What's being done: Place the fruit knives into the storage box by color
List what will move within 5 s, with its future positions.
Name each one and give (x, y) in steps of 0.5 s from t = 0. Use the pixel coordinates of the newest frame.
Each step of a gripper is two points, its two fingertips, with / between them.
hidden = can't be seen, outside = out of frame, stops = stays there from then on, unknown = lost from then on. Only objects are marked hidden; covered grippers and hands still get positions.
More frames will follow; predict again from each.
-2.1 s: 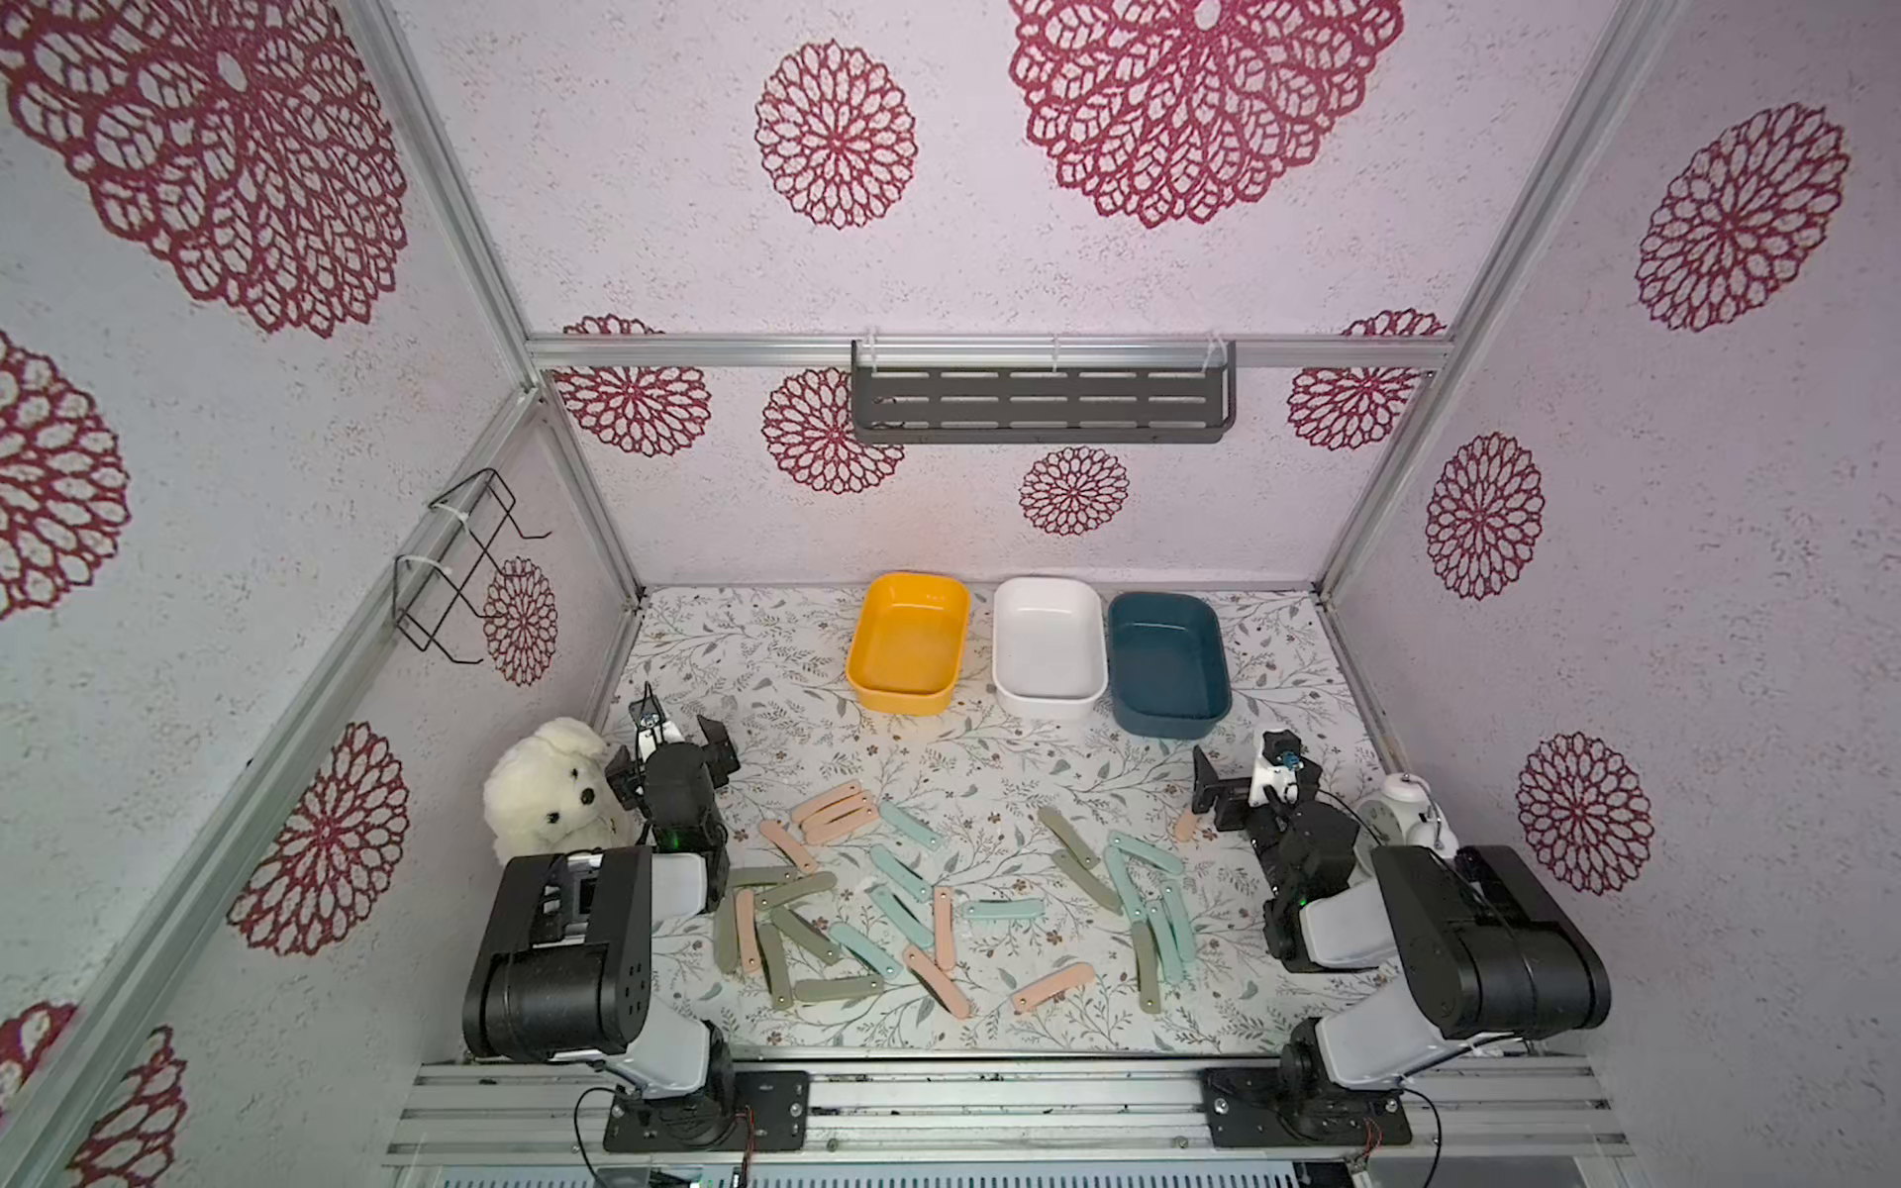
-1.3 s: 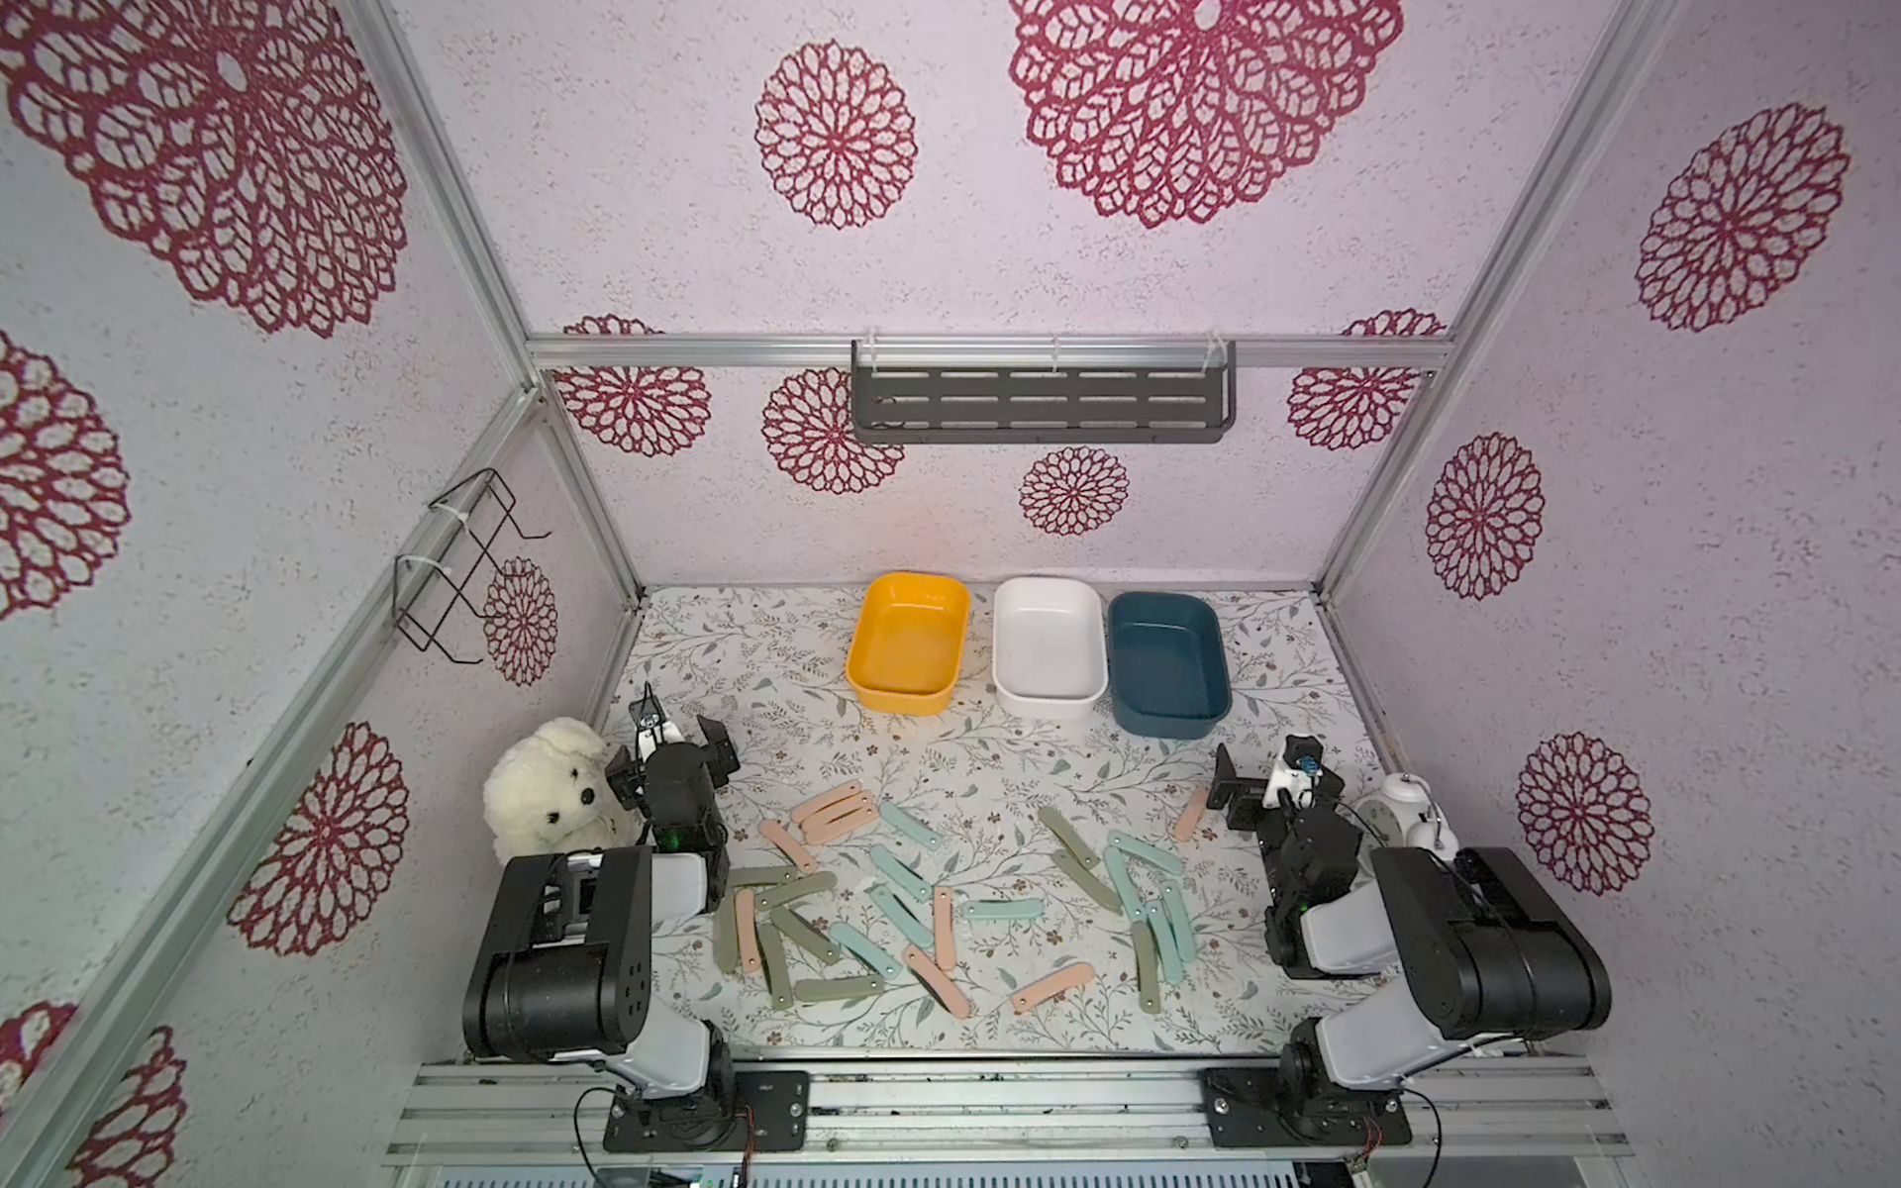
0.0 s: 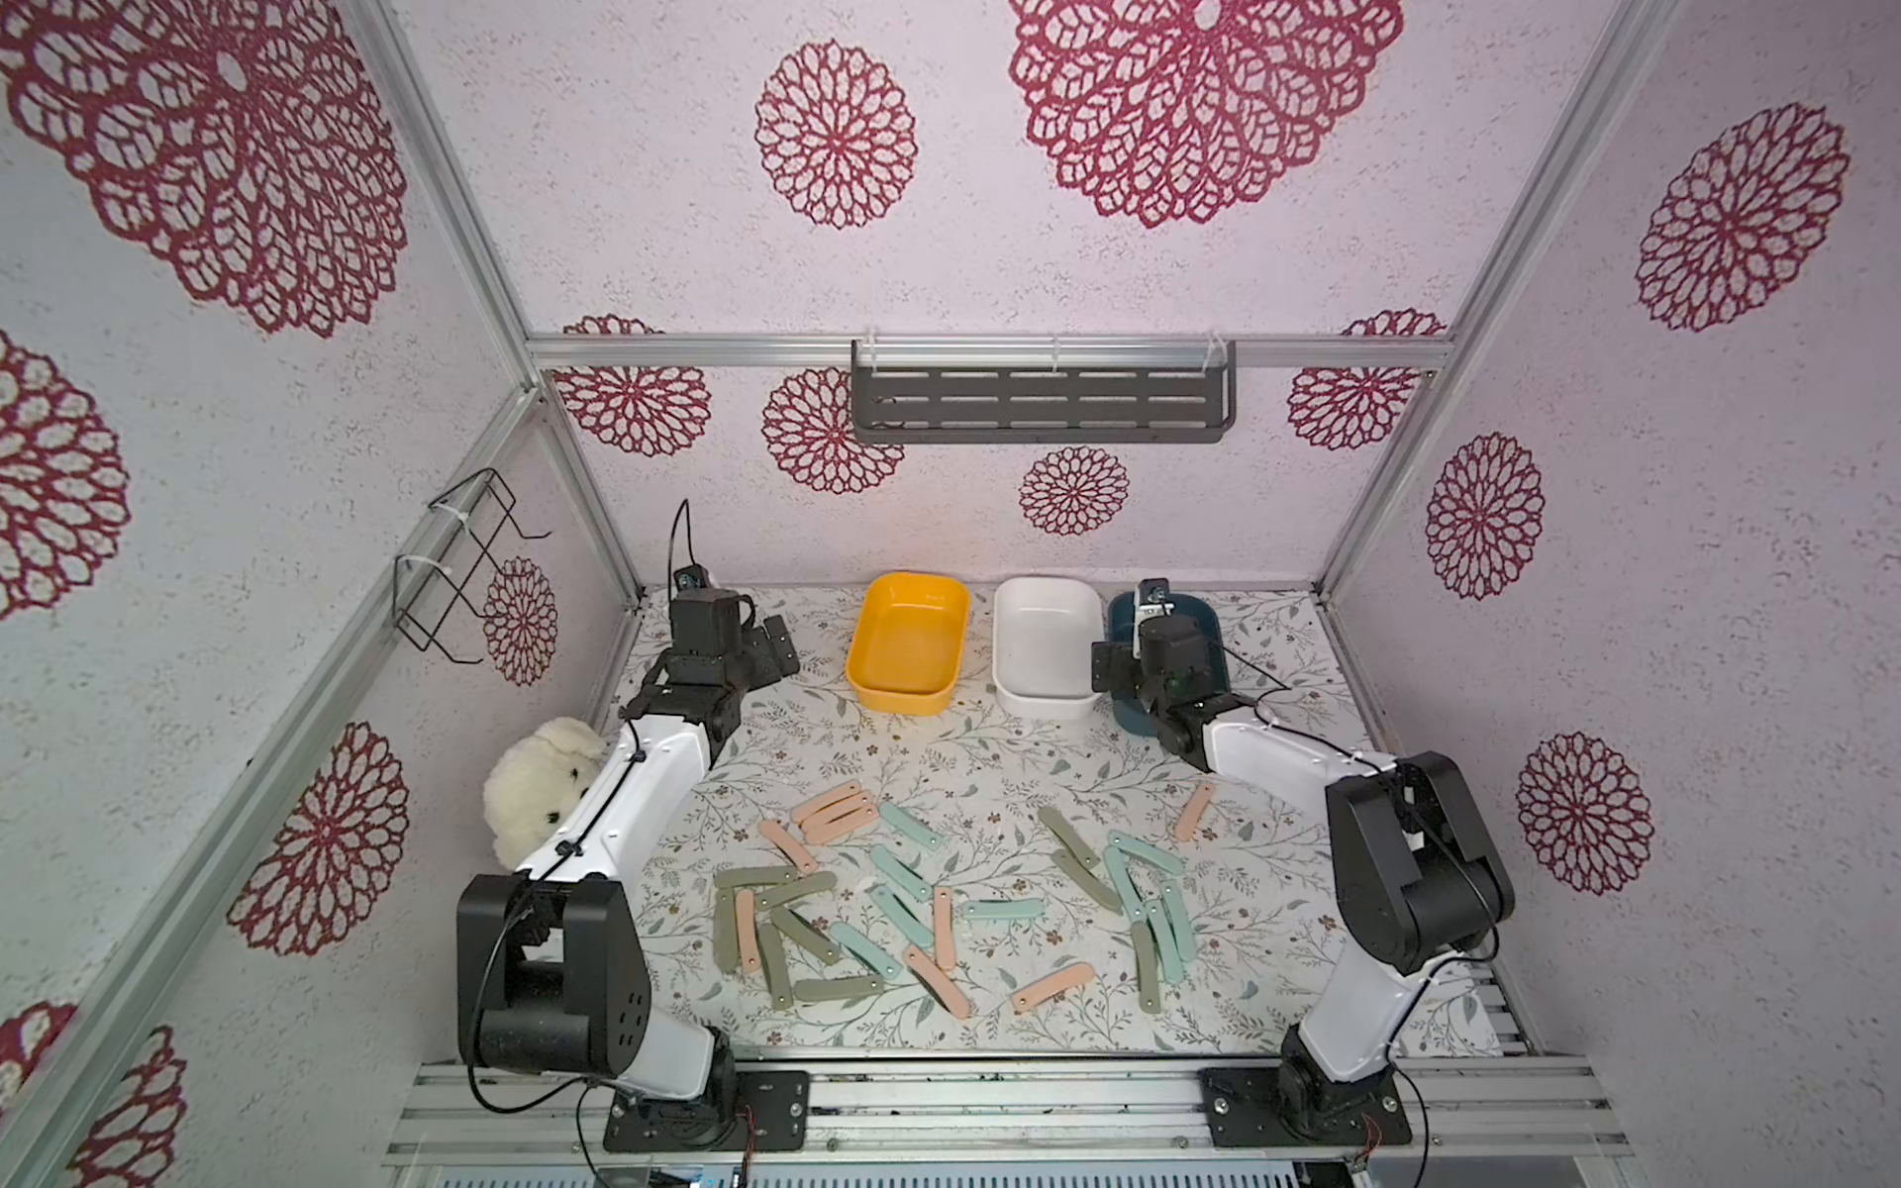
white storage box: (1049, 644) (1049, 644) (1049, 644) (1039, 644) (1000, 644) stops
dark teal storage box: (1167, 662) (1167, 662) (1166, 662) (1152, 661) (1113, 656) stops
left gripper: (731, 659)/(790, 639) (772, 633)/(811, 606) (798, 634)/(828, 604) (822, 645)/(849, 612) (825, 657)/(858, 625) (808, 647)/(841, 618) (814, 734)/(861, 707) (839, 781)/(889, 758) (848, 793)/(902, 773) stops
right gripper: (1102, 689)/(1096, 647) (1084, 677)/(1084, 633) (1079, 664)/(1082, 623) (1049, 659)/(1051, 621) (1013, 659)/(1013, 620) (1016, 656)/(1013, 615) (1004, 722)/(989, 677) (1052, 829)/(1038, 783) (1069, 861)/(1058, 815) (1067, 857)/(1055, 814) (1061, 846)/(1059, 812)

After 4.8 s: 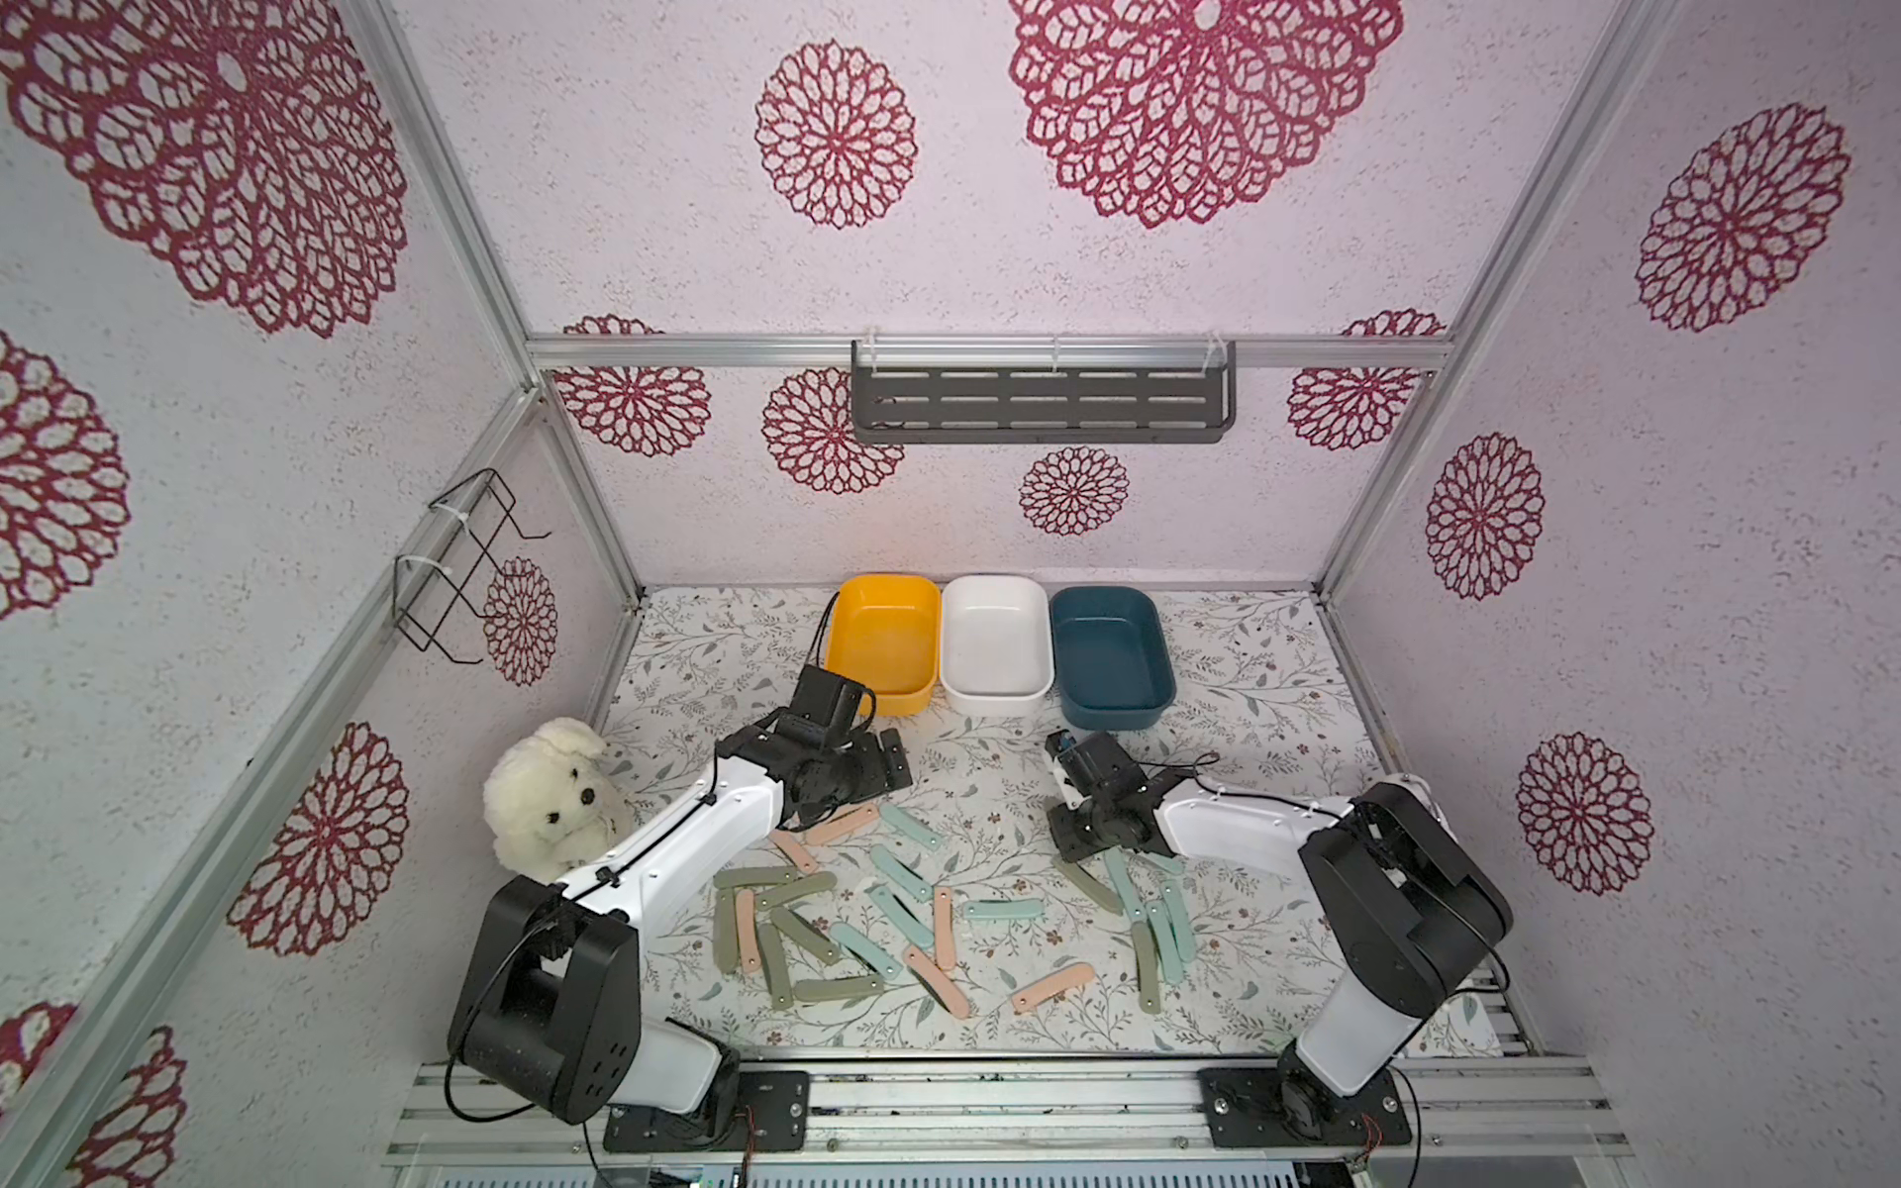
olive green fruit knife: (1066, 835) (1072, 832) (1072, 830) (1072, 829) (1076, 829) (1078, 823) (1075, 782) (1092, 687) (1107, 666) stops
left gripper: (850, 793)/(906, 775) (852, 787)/(909, 769) (852, 787)/(909, 769) (854, 782)/(911, 764) (860, 769)/(917, 751) (867, 759)/(922, 741) (881, 735)/(932, 718) (904, 689)/(952, 674) stops
right gripper: (1063, 849)/(1051, 811) (1058, 841)/(1069, 814) (1054, 834)/(1073, 814) (1052, 829)/(1076, 814) (1056, 830)/(1082, 816) (1059, 826)/(1084, 811) (1055, 782)/(1081, 770) (1077, 681)/(1103, 675) (1089, 660)/(1119, 657) stops

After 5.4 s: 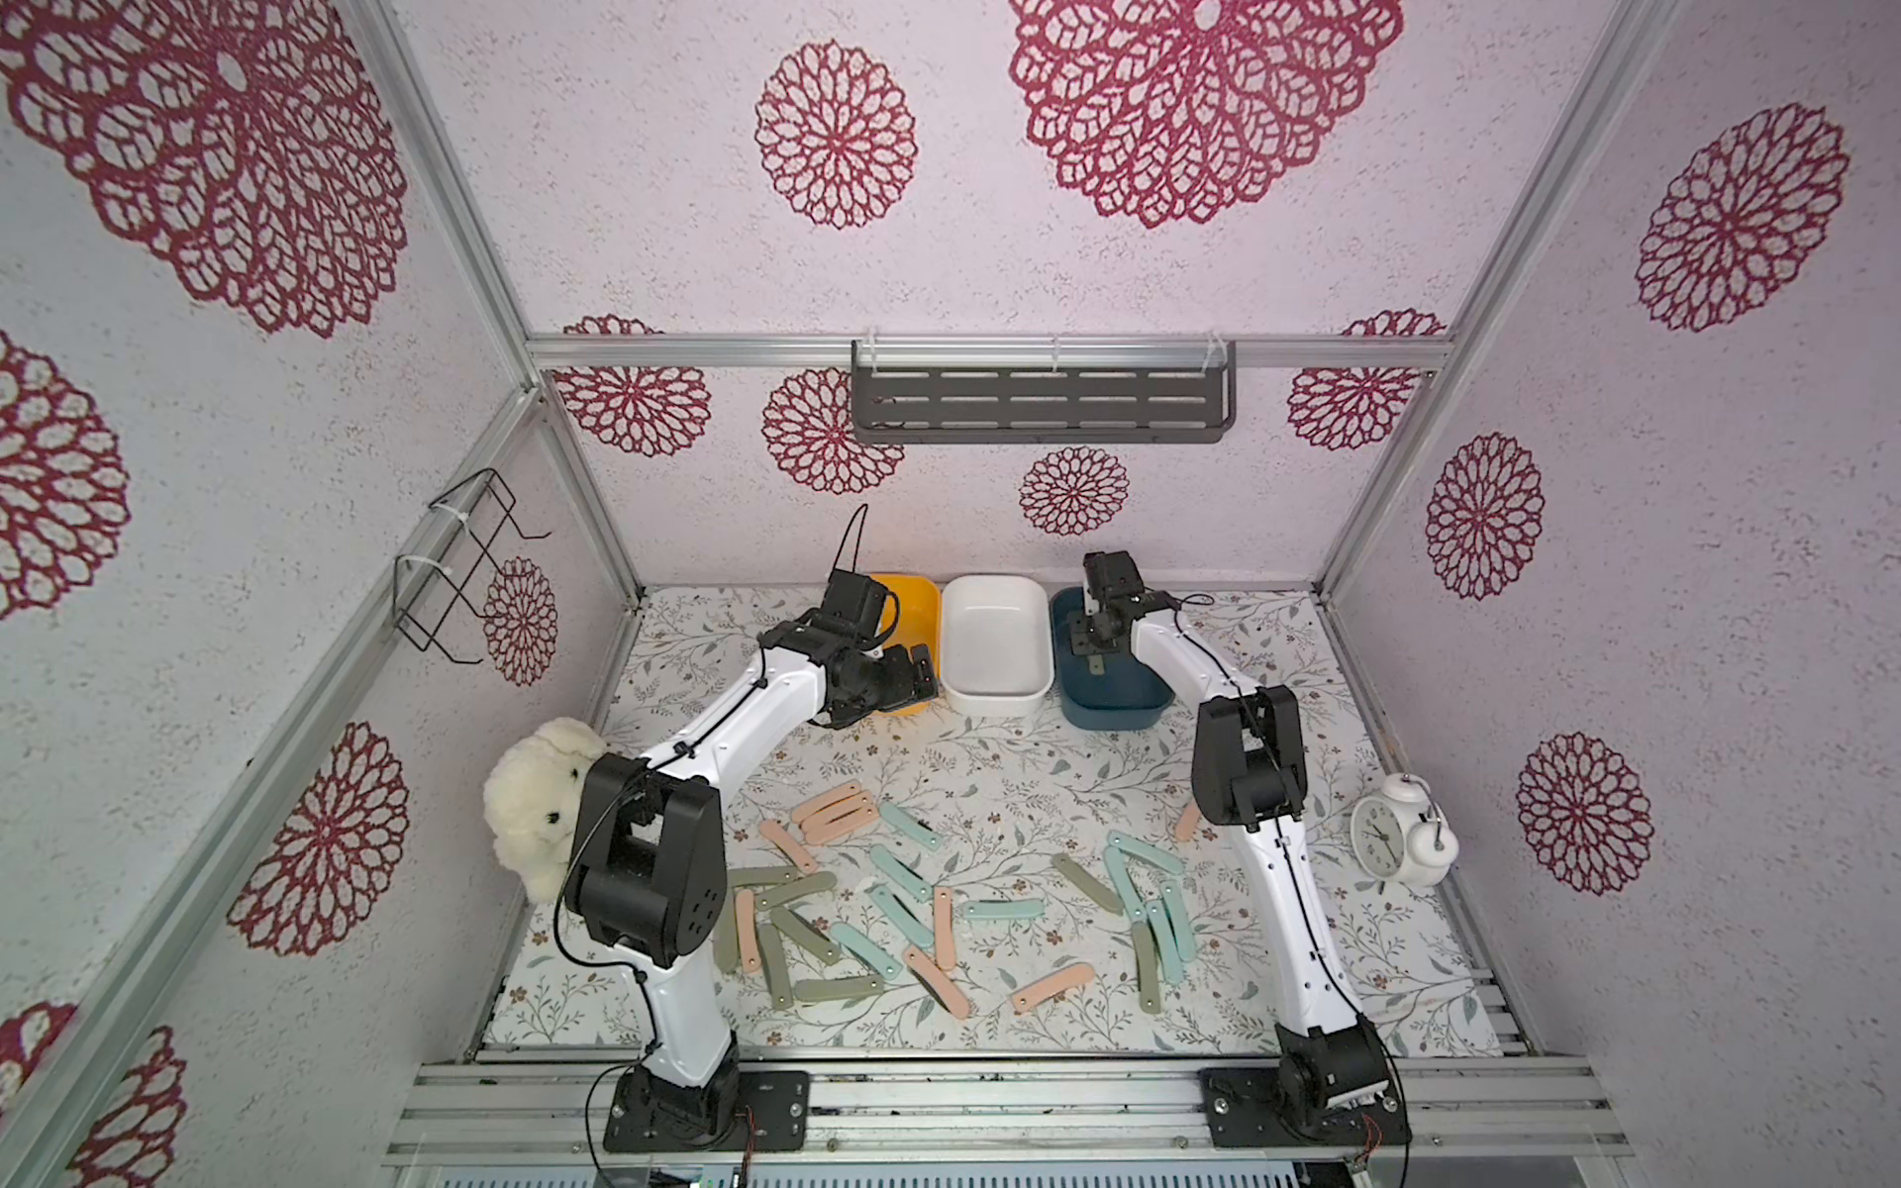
left gripper: (885, 701)/(933, 686) (872, 709)/(922, 694) (870, 755)/(924, 738) (867, 802)/(928, 783) (854, 829)/(934, 802) (865, 830)/(936, 810) (872, 832)/(934, 818) (863, 835)/(931, 826) stops
right gripper: (1075, 647)/(1111, 644) (1073, 632)/(1113, 629) (1072, 711)/(1088, 685) (1071, 789)/(1060, 742) (1062, 796)/(1047, 751) (1054, 793)/(1041, 748) (1049, 790)/(1036, 745) (1050, 785)/(1036, 741) (1055, 770)/(1043, 726) stops

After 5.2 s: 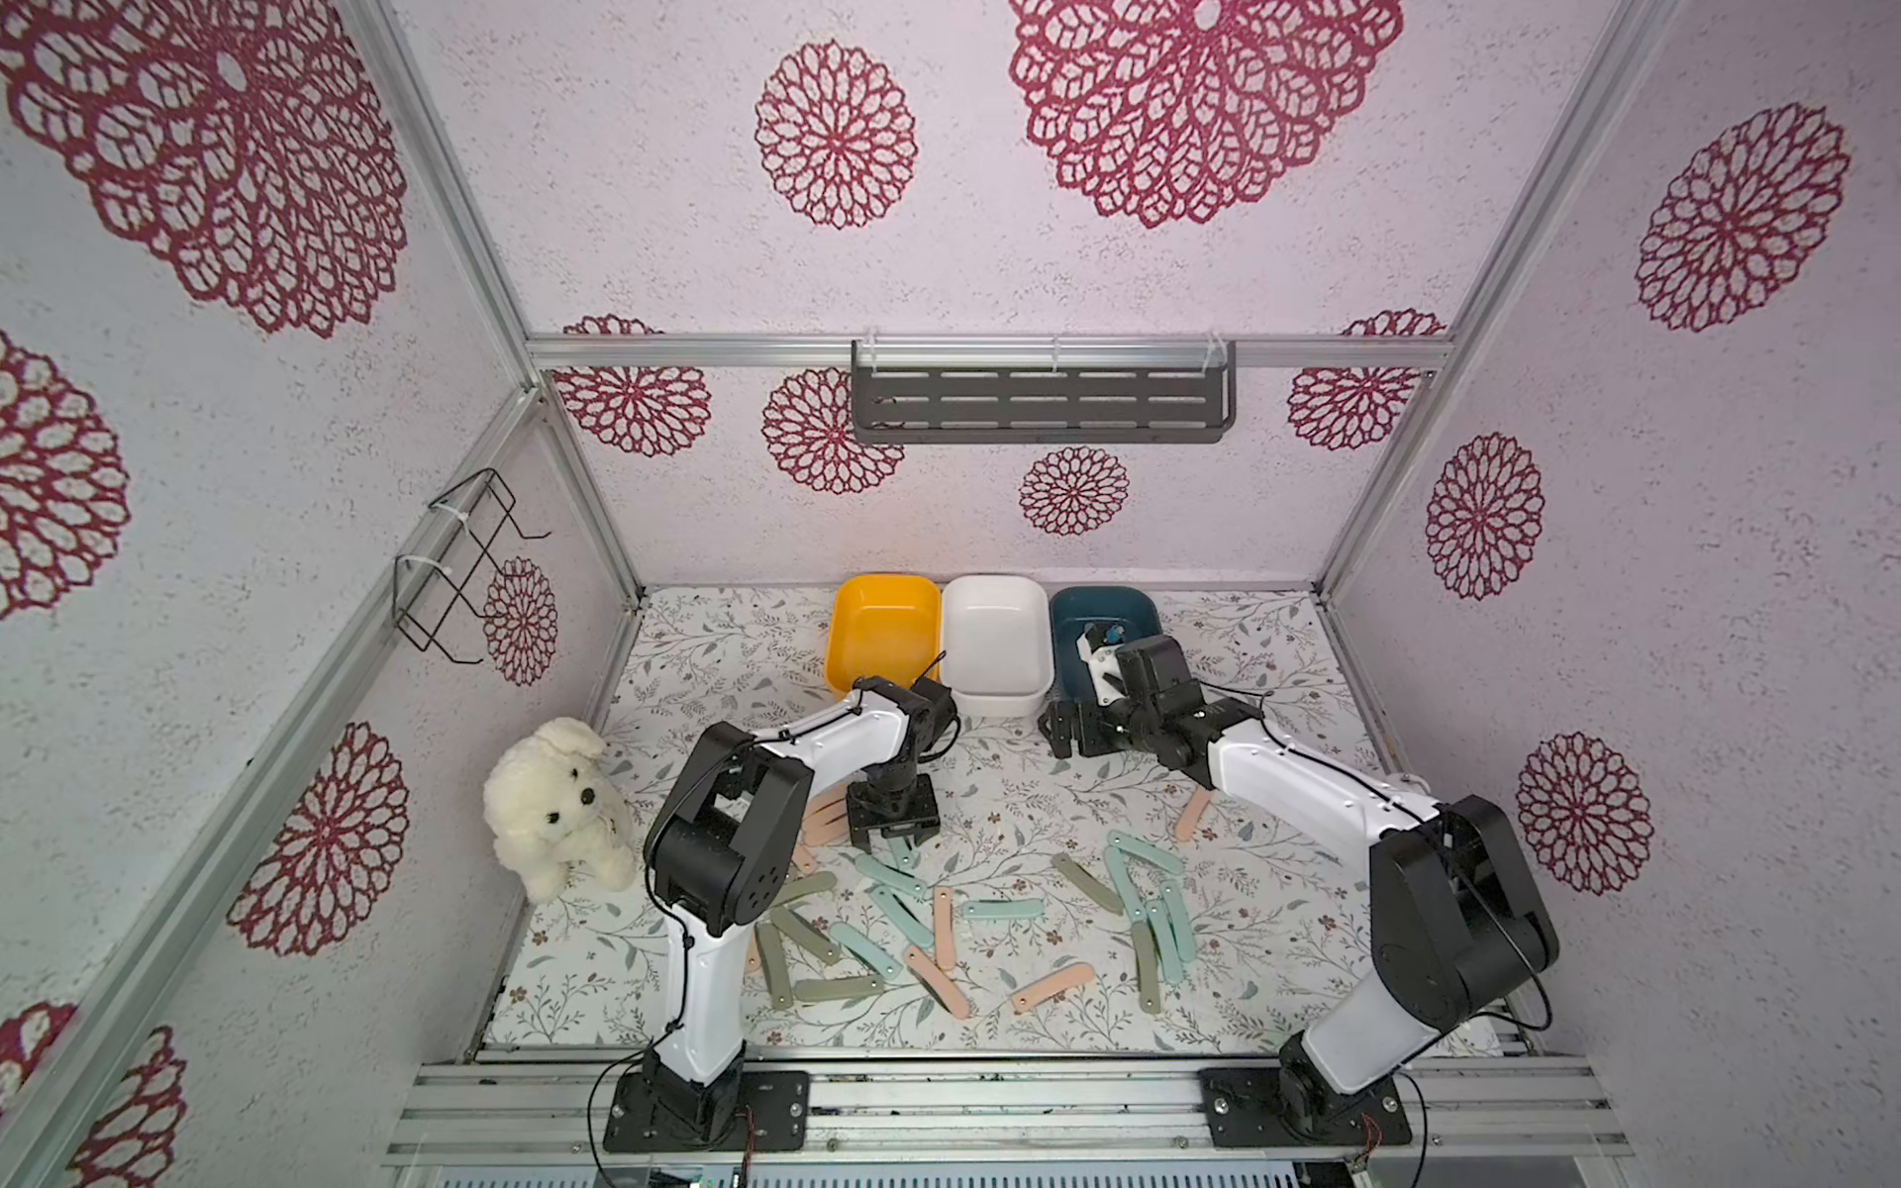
mint green fruit knife: (897, 846) (895, 836) (894, 832) (895, 829) (898, 824) (900, 817) (932, 725) (954, 692) (973, 674) (992, 656) (989, 653)
left gripper: (861, 843)/(933, 835) (870, 829)/(920, 822) (873, 823)/(915, 817) (875, 820)/(916, 814) (877, 815)/(918, 809) (879, 805)/(921, 799) (911, 718)/(950, 712) (933, 686)/(973, 681) (952, 667)/(995, 664) (971, 647)/(1016, 647) (956, 647)/(1007, 639)
right gripper: (1058, 754)/(1043, 710) (1053, 754)/(1038, 710) (1051, 754)/(1037, 710) (1053, 760)/(1038, 715) (1054, 765)/(1040, 720) (1054, 772)/(1043, 728) (1074, 775)/(1062, 730) (1085, 776)/(1072, 732) (1094, 777)/(1080, 734) (1102, 778)/(1087, 737) (1060, 820)/(1040, 775)

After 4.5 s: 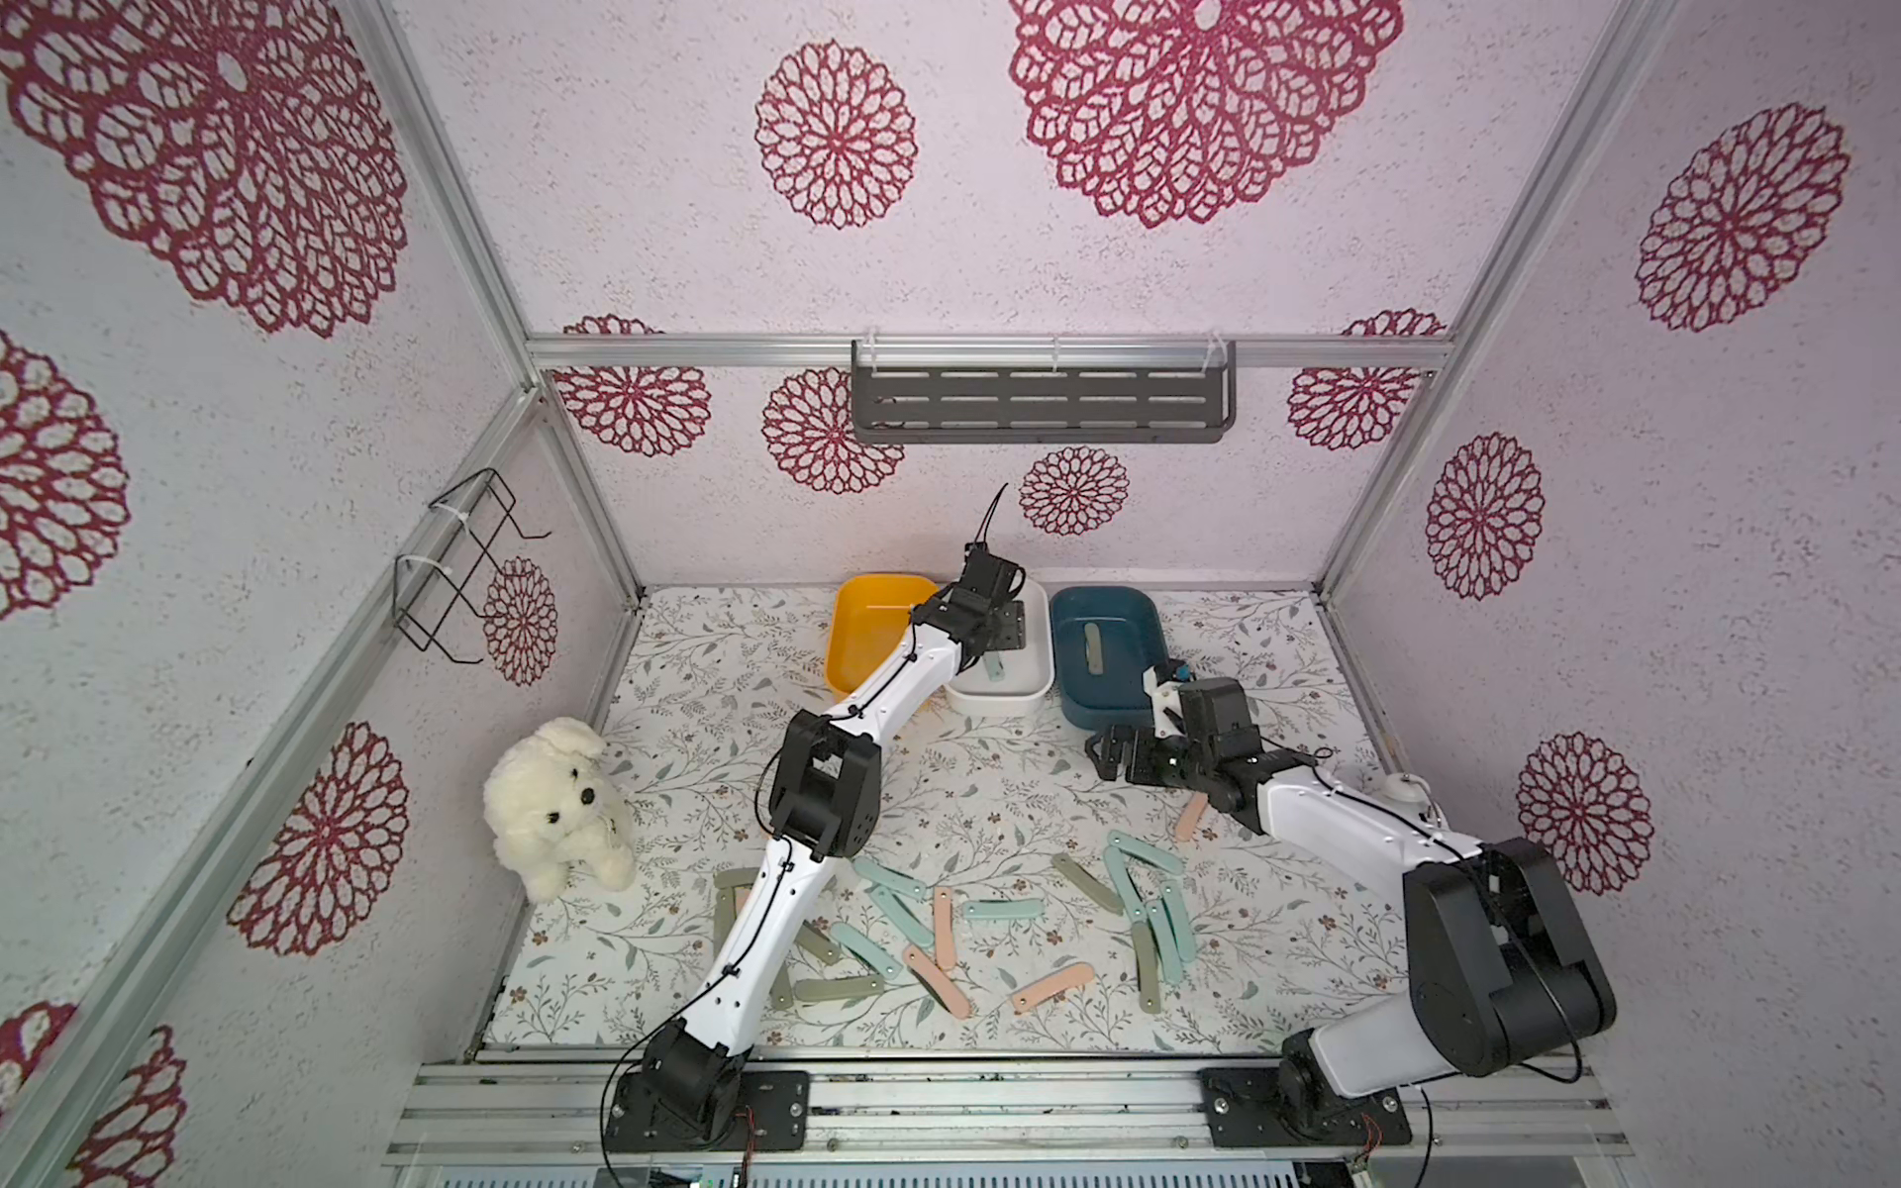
left gripper: (971, 647)/(1016, 647) (956, 647)/(1007, 639) (838, 811)/(909, 796) (814, 826)/(888, 814) (821, 826)/(897, 814) (837, 822)/(914, 804) (841, 824)/(918, 803) (835, 832)/(913, 814) (836, 833)/(909, 819) (848, 845)/(909, 832) (851, 848)/(905, 838)
right gripper: (1102, 778)/(1087, 737) (1060, 820)/(1040, 775) (1004, 891)/(980, 849) (995, 882)/(971, 841) (995, 882)/(971, 841) (991, 878)/(967, 837) stops

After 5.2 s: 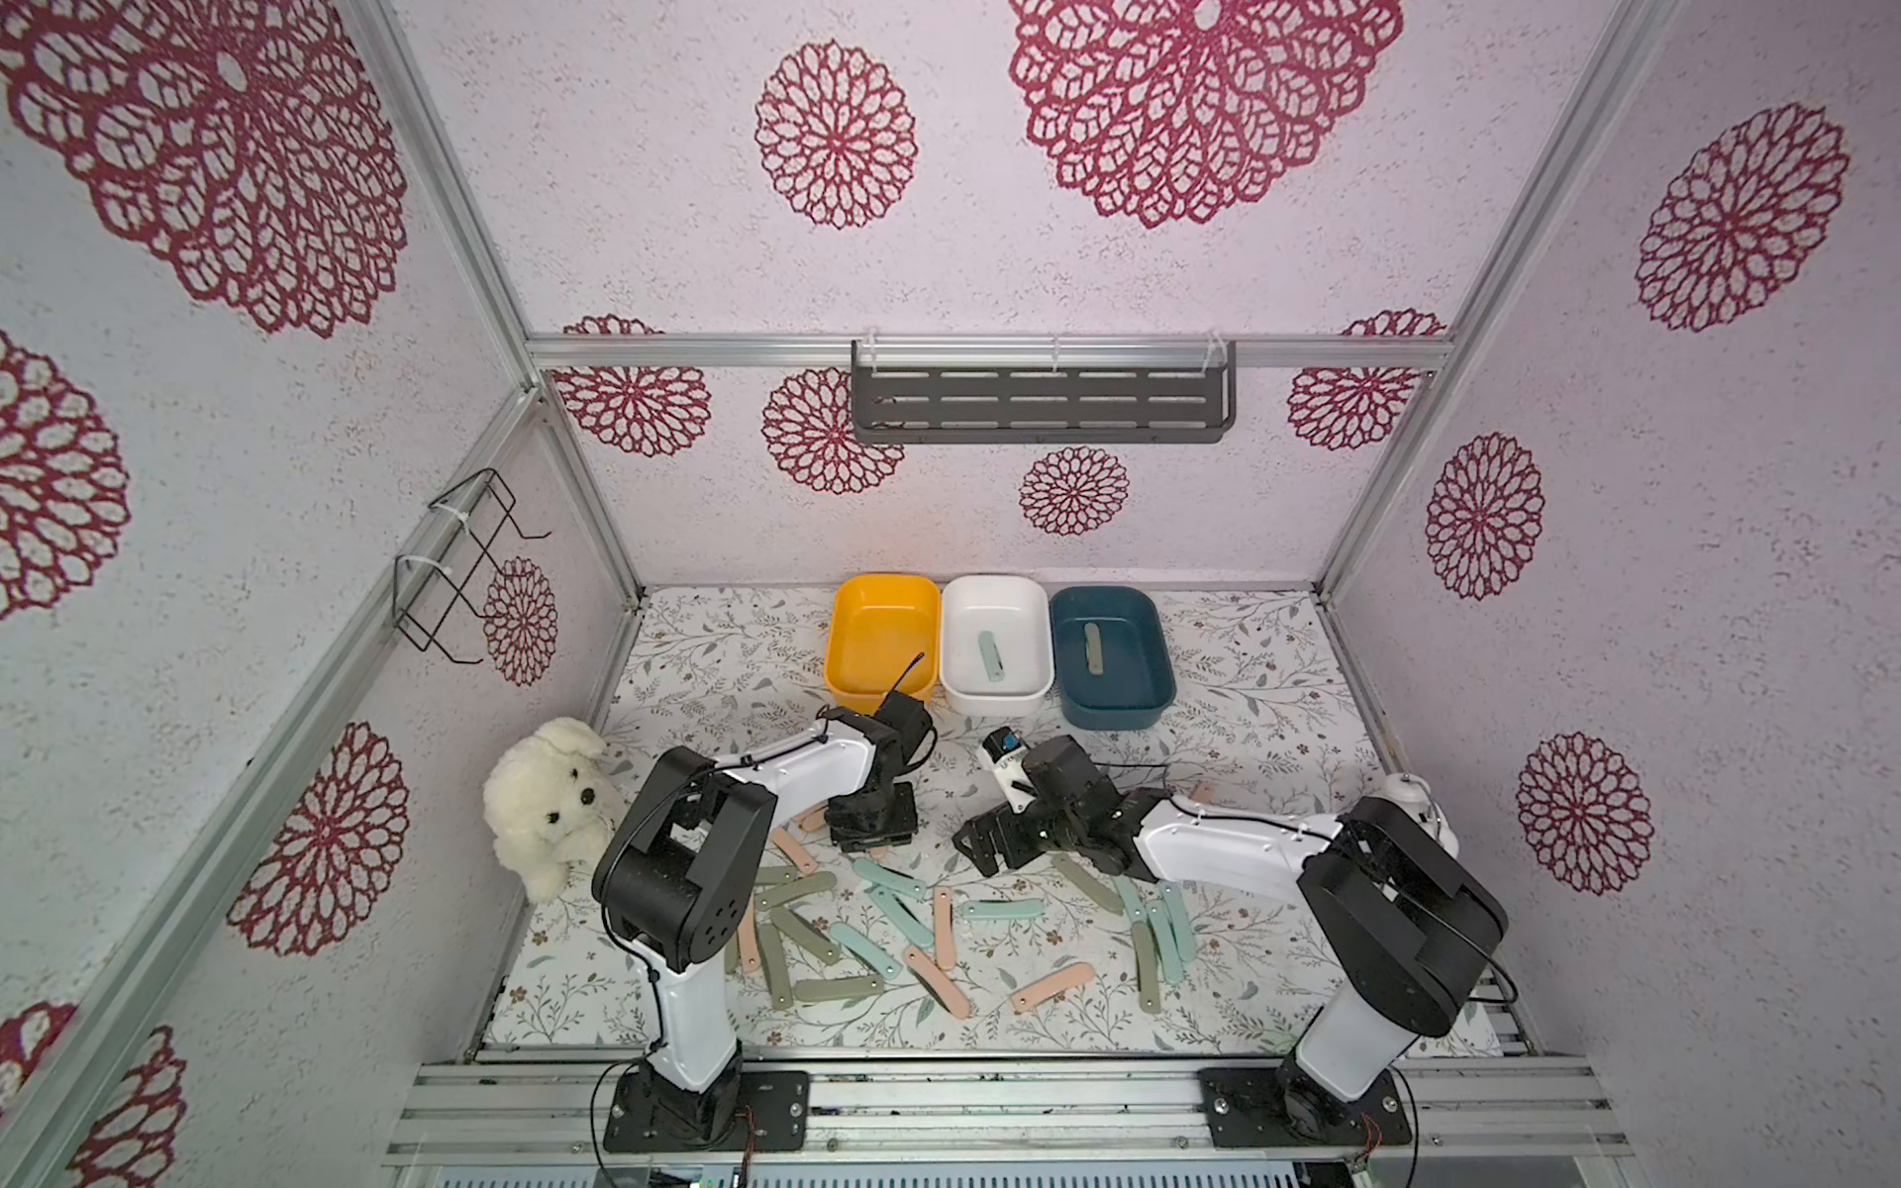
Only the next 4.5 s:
pink fruit knife: (870, 841) (872, 839) (873, 834) (880, 812) (898, 783) (915, 774) (932, 764) (930, 731) (915, 683) (855, 650)
left gripper: (850, 846)/(903, 838) (851, 843)/(904, 835) (852, 837)/(905, 829) (861, 814)/(911, 808) (880, 783)/(930, 778) (896, 774)/(945, 769) (911, 764)/(959, 761) (911, 731)/(956, 725) (900, 683)/(942, 671) (843, 650)/(879, 630)
right gripper: (983, 873)/(956, 835) (989, 869)/(961, 829) (993, 865)/(967, 823) (1001, 849)/(976, 807) (1019, 834)/(996, 789) (1041, 841)/(1019, 793) (1063, 847)/(1042, 797) (1078, 851)/(1059, 799) (1087, 852)/(1072, 799) (1095, 830)/(1074, 774)

